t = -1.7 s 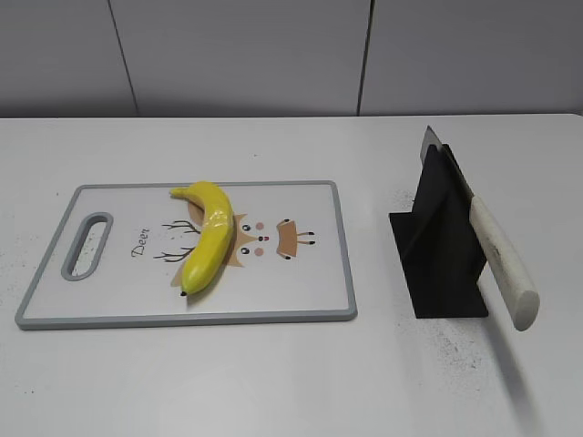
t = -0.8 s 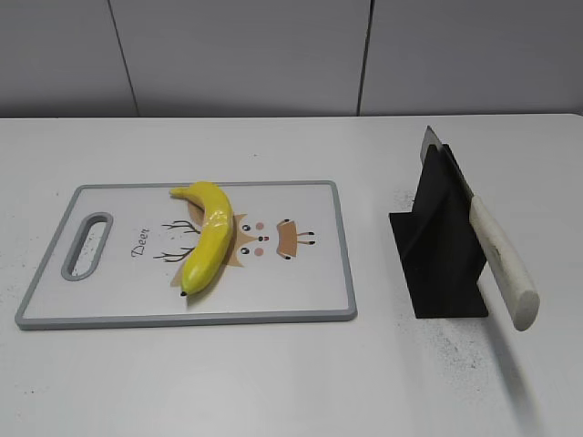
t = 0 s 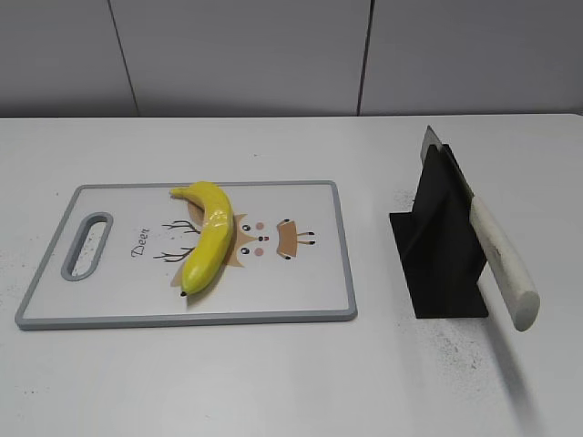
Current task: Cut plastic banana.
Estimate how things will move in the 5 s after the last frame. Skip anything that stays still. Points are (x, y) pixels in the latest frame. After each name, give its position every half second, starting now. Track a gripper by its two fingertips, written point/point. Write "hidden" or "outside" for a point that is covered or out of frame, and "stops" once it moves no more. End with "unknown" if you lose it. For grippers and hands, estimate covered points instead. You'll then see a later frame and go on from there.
white-handled knife: (477, 221) (477, 221) (477, 221) (477, 221) (477, 221) (480, 221) (492, 201) (509, 169) (494, 102) (420, 105) (325, 134)
robot's right gripper: outside outside outside (478, 255)/(535, 248) (457, 285)/(507, 285) (475, 291)/(494, 292) (492, 268)/(512, 268) (514, 217)/(535, 218) (534, 153)/(552, 147) (495, 138)/(501, 125) (404, 146)/(402, 133)

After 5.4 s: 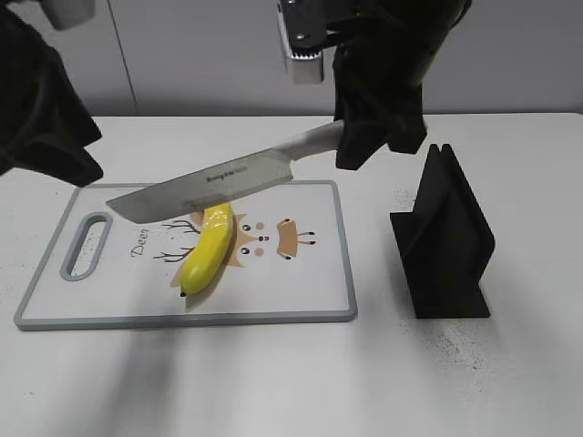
white-handled knife: (264, 170) (236, 161) (229, 148) (227, 141) (231, 140) (246, 156) (259, 199) (254, 183) (246, 142) (244, 127) (260, 134)
robot's left gripper: (93, 135)/(94, 183) (110, 162)/(108, 202) (111, 169)/(110, 190) (117, 159)/(117, 179) (110, 159)/(110, 159) (140, 158)/(140, 158) (173, 234)/(173, 234) (164, 203)/(164, 203) (136, 147)/(136, 148) (141, 124)/(146, 164) (123, 49)/(142, 107)
robot's right gripper: (341, 162)/(338, 150) (307, 152)/(305, 140) (288, 134)/(287, 121) (297, 130)/(295, 117) (297, 128)/(296, 115) (324, 169)/(323, 158) (324, 239)/(323, 229) (317, 205)/(317, 196) (314, 149)/(313, 138) stops

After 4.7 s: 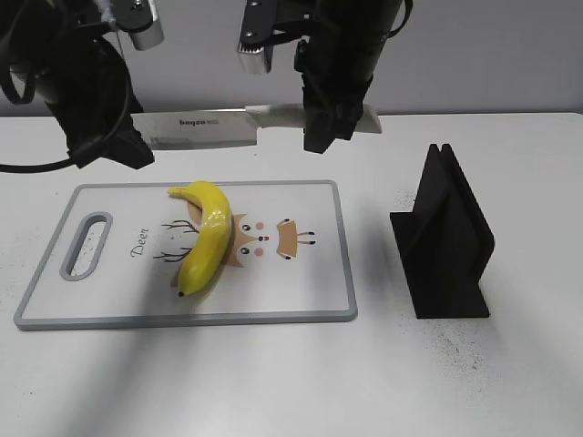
white-handled knife: (246, 127) (268, 138) (305, 103) (377, 115) (459, 142) (514, 166) (551, 188) (535, 194) (519, 200) (506, 201) (502, 195)
robot's left gripper: (143, 116)/(151, 167) (80, 8)/(116, 63) outside outside outside outside stops
robot's right gripper: (310, 147)/(311, 137) (311, 145)/(314, 136) (323, 108)/(334, 101) (386, 154)/(400, 149) (483, 197)/(502, 193) outside (571, 253)/outside (534, 246)/(555, 247) (508, 249)/(528, 249) (515, 237)/(536, 239) (508, 227)/(527, 228)

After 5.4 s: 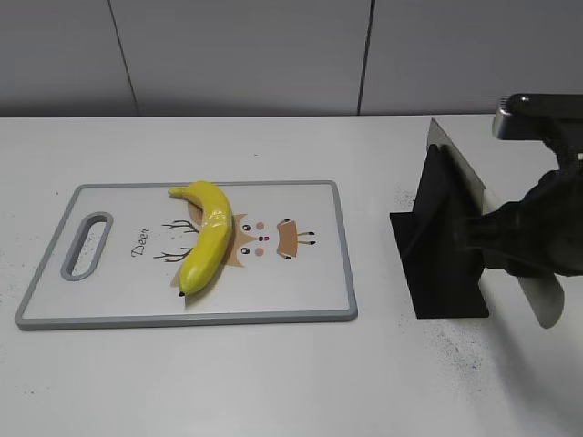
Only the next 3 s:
white-handled knife: (491, 217) (482, 226) stops
robot's right gripper: (491, 255)/(510, 256) (460, 246)/(523, 248) (475, 118)/(549, 104) outside outside outside outside

